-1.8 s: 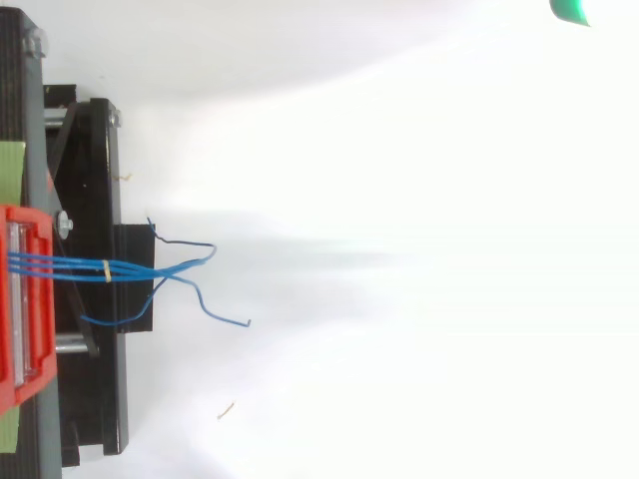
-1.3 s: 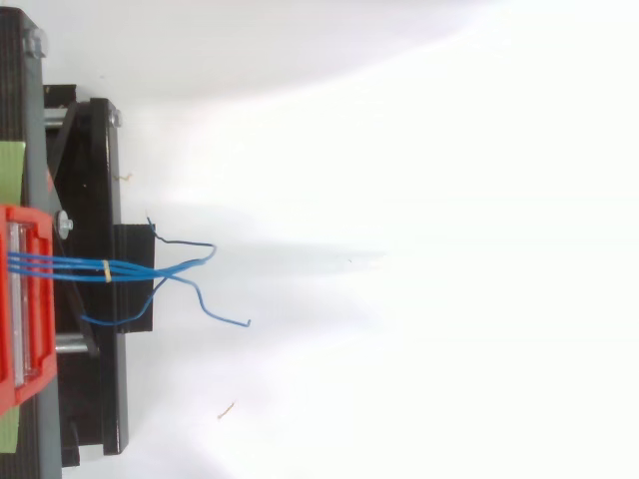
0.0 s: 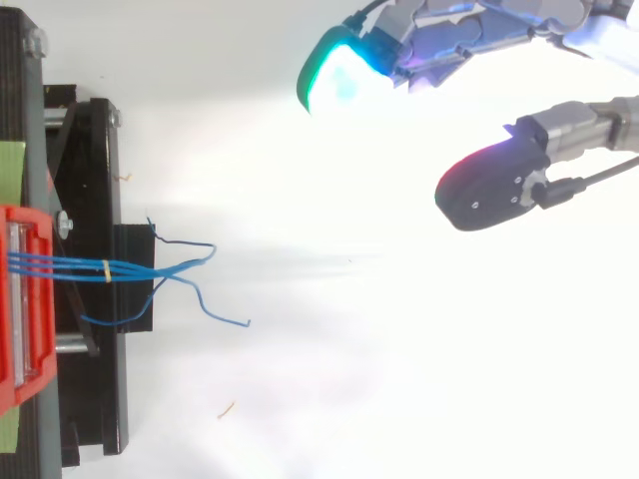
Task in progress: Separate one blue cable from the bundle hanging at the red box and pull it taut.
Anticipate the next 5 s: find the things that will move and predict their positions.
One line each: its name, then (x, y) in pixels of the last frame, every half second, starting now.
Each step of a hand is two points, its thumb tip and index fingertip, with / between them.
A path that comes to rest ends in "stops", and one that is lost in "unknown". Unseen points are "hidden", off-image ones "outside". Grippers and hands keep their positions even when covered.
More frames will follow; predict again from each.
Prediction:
robot hand with glowing fingertips: (433, 203)/(332, 118) (378, 223)/(291, 140) (323, 242)/(250, 162) (280, 259)/(213, 186) (251, 282)/(181, 220) (234, 299)/(165, 253) (221, 306)/(150, 273) (210, 313)/(131, 287) (207, 319)/(130, 297) (205, 326)/(133, 306) (204, 332)/(137, 314)

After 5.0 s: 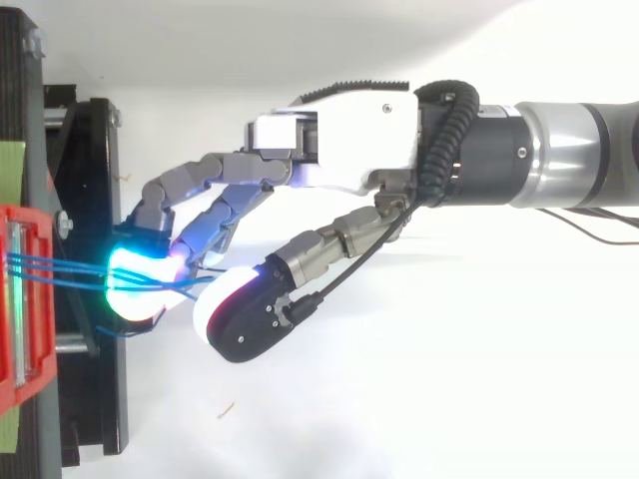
blue cable: (140, 279) (151, 279) (159, 276) (157, 261) (155, 247) (162, 244) (175, 244) (178, 245) (178, 246) (178, 247) (185, 249)
blue cable: (140, 271) (146, 270) (151, 267) (150, 252) (148, 237) (150, 234) (155, 234) (157, 237) (158, 240) (160, 242) (172, 242)
blue cable: (123, 294) (131, 294) (137, 291) (136, 280) (135, 270) (137, 267) (141, 267) (144, 271) (146, 276) (148, 280) (152, 285)
robot hand with glowing fingertips: (204, 332)/(137, 314) (206, 336)/(155, 318) (206, 334)/(169, 318) (199, 308)/(169, 299) (191, 283)/(169, 280) (184, 276)/(170, 278) (184, 286)/(170, 283) (192, 295)/(178, 286) (203, 303)/(189, 289) (214, 312)/(200, 291) (196, 294)/(202, 290)

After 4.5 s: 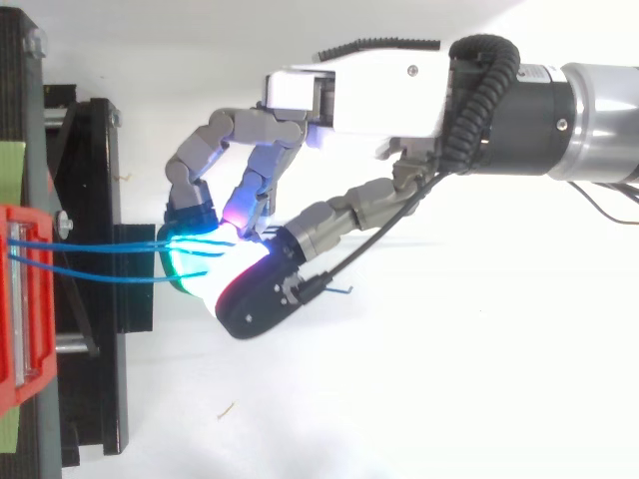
blue cable: (160, 242) (172, 242) (178, 242) (176, 240) (174, 240) (168, 239) (163, 240) (161, 240) (165, 241) (171, 246) (171, 249)
blue cable: (148, 280) (152, 285) (152, 291) (150, 294) (148, 293) (146, 291) (130, 292) (122, 298) (124, 302) stops
robot hand with glowing fingertips: (214, 312)/(200, 291) (196, 294)/(202, 290) (205, 310)/(204, 289) (224, 329)/(204, 289) (229, 334)/(203, 287) (222, 327)/(201, 283) (230, 331)/(197, 285) (213, 307)/(192, 286) (190, 286)/(191, 286) (198, 305)/(197, 289) (201, 312)/(200, 290)

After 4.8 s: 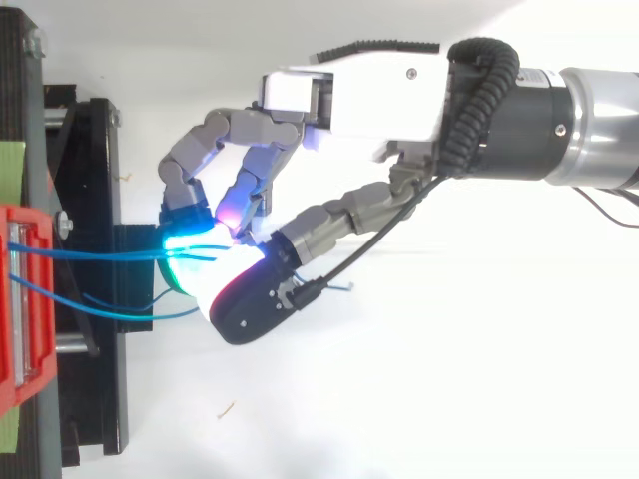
blue cable: (179, 251) (188, 253) (196, 250) (190, 240) (187, 238) (180, 248) (169, 256) (167, 260) (180, 260) (188, 263) (186, 270)
blue cable: (167, 247) (178, 252) (189, 252) (190, 242) (191, 237) (181, 243) (117, 268) stops
blue cable: (123, 304) (124, 304) (125, 306) (127, 310) (127, 313) (128, 318) stops
robot hand with glowing fingertips: (207, 318)/(199, 290) (192, 303)/(201, 290) (194, 304)/(204, 288) (196, 294)/(202, 274) (199, 292)/(202, 267) (211, 312)/(203, 270) (231, 330)/(203, 275) (198, 293)/(199, 279) (185, 285)/(198, 279) (191, 298)/(199, 281) (199, 301)/(202, 287)

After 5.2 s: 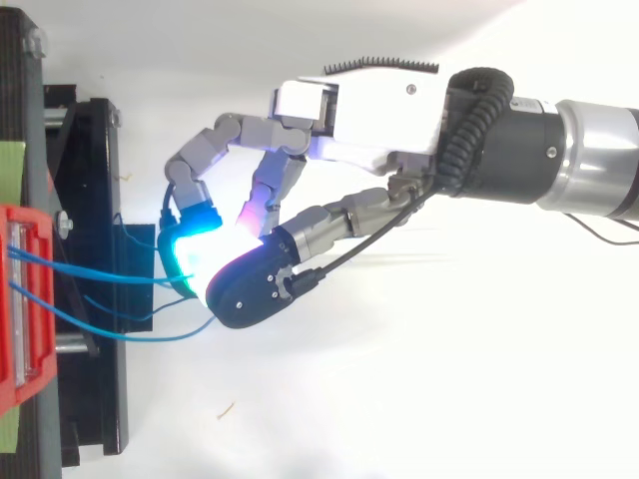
blue cable: (185, 272) (181, 275) (190, 267) (190, 271) (189, 275) (187, 280) (187, 282) (182, 304) (178, 321) stops
blue cable: (117, 268) (117, 269) (118, 269) (118, 272) (119, 274) (120, 277) (119, 278) (117, 289) (116, 297) stops
blue cable: (129, 320) (128, 321) (129, 322) (129, 323) (129, 324) (131, 328) (131, 329) (129, 336) (127, 341) stops
robot hand with glowing fingertips: (203, 299)/(204, 290) (204, 304)/(204, 295) (205, 304)/(208, 295) (206, 311)/(210, 299) (208, 315)/(216, 301) (215, 314)/(226, 305) (213, 317)/(227, 308) (206, 344)/(222, 333) (201, 365)/(219, 352) stops

